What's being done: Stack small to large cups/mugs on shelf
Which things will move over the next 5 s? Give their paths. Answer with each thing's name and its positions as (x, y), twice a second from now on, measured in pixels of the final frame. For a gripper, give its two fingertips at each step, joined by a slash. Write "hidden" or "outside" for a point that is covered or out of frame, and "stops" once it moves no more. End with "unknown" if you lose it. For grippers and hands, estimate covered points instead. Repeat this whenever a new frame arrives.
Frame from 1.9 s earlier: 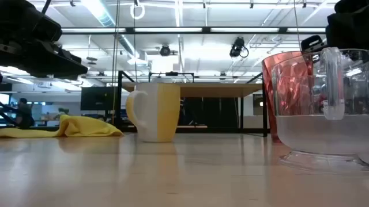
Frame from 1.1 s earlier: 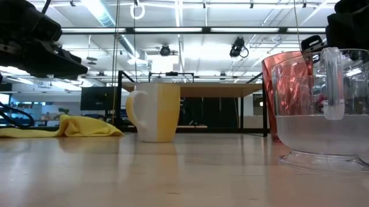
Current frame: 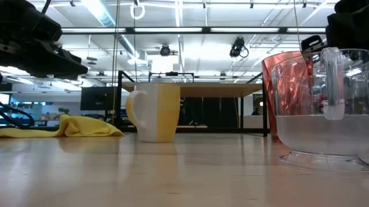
robot's left gripper: (85, 72)/(80, 70) (85, 72)/(81, 71) (85, 71)/(81, 70) (89, 58)/(85, 56) (92, 19)/(88, 15) (92, 34)/(88, 29) (92, 35)/(88, 30) stops
robot's right gripper: (331, 18)/(330, 19) (331, 18)/(330, 19) (326, 19)/(324, 20) outside outside outside outside outside (338, 38)/(337, 40) (348, 78)/(348, 79) (352, 70)/(352, 71)

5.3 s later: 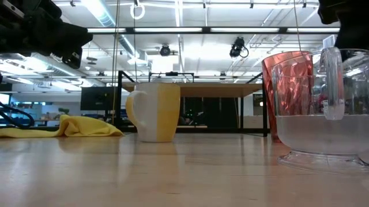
faceted copper tumbler: (288, 96) (288, 96) (288, 96) (288, 96) (289, 96) (290, 96) (284, 85) (266, 55) (249, 33) (237, 40) (227, 48)
robot's right gripper: (336, 59)/(338, 63) (300, 35)/(303, 40) (288, 47)/(291, 51) (296, 63)/(299, 65) (299, 74)/(302, 75) (298, 77)/(301, 78) (294, 76)/(294, 76) (263, 33)/(263, 34) (255, 22)/(256, 23) (236, 23)/(236, 23) (233, 37)/(233, 37)

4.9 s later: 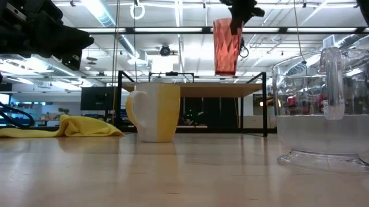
faceted copper tumbler: (227, 47) (228, 52) (230, 57) (230, 60) stops
robot's left gripper: (93, 42)/(89, 38) (93, 35)/(90, 32) (95, 35)/(92, 32) (95, 35)/(92, 32) (95, 34)/(92, 31) (95, 34)/(92, 32) (95, 34)/(92, 32) (95, 34)/(92, 32) (95, 34)/(92, 31) (94, 45)/(91, 42) (91, 62)/(88, 59)
robot's right gripper: (233, 34)/(234, 34) (237, 45)/(237, 45) (235, 50)/(235, 50) (235, 51)/(235, 51) (236, 54)/(236, 54) (237, 54)/(238, 54) (235, 54)/(238, 55) (234, 51)/(237, 52) (242, 27)/(245, 29) outside (310, 29)/(311, 33)

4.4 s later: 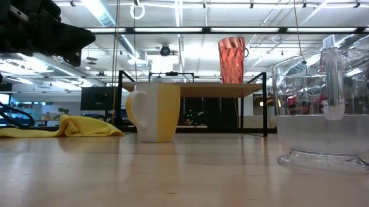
yellow and white mug: (155, 112) (155, 112) (155, 112) (155, 112) (155, 112) (157, 112) (169, 112) (174, 112) (179, 112) stops
clear footed cup with handle: (325, 109) (325, 109) (325, 109) (325, 109) (325, 109) (325, 109) (325, 109) (325, 109) (325, 109) (355, 107) (355, 107)
robot's left gripper: (95, 40)/(91, 36) (91, 62)/(88, 59) (88, 86)/(85, 83) (93, 100)/(91, 97) (103, 105)/(101, 103) (125, 114)/(124, 113) (147, 114)/(146, 114) (156, 118)/(156, 117) (156, 121)/(155, 120) (151, 121)/(150, 120) (153, 120)/(152, 119)
robot's right gripper: outside (306, 16)/(308, 20) (291, 67)/(292, 71) (272, 82)/(274, 83) (241, 112)/(243, 111) (214, 100)/(215, 100) (191, 95)/(191, 95) (189, 105)/(189, 105) (193, 102)/(194, 102) (241, 66)/(241, 67) (311, 34)/(310, 35)

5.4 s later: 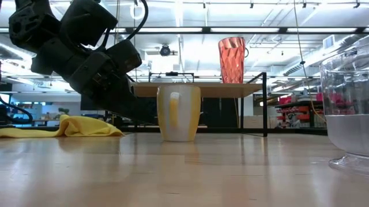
clear footed cup with handle: (355, 107) (355, 107) (355, 107) (321, 111) (289, 115) (273, 117) stops
robot's left gripper: (152, 120)/(152, 120) (153, 120)/(152, 120) (154, 120)/(154, 120) (152, 120)/(151, 119) (151, 120)/(151, 119) (152, 120)/(152, 119) (158, 112)/(159, 111) (162, 107)/(161, 104) (164, 106)/(165, 101) (175, 109)/(176, 106) (189, 120)/(191, 118)
robot's right gripper: outside outside outside (345, 131)/(345, 131) (290, 125)/(290, 125) (283, 134)/(283, 134) (305, 122)/(305, 122) (321, 96)/(320, 96) (314, 97)/(314, 97) (324, 87)/(323, 87) (322, 86)/(322, 86)

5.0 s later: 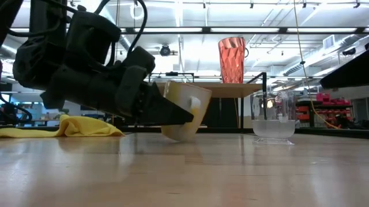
robot's left gripper: (189, 120)/(191, 118) (191, 115)/(194, 113) (186, 105)/(191, 103) (195, 102)/(200, 100) (194, 109)/(198, 106) stops
robot's right gripper: (322, 86)/(322, 86) (318, 84)/(317, 85) (319, 84)/(318, 84) (319, 84)/(318, 84) (273, 58)/(273, 58) (227, 45)/(227, 45) (220, 79)/(220, 79) (207, 91)/(207, 91) (209, 92)/(209, 92) (205, 109)/(205, 109) (200, 106)/(200, 106)

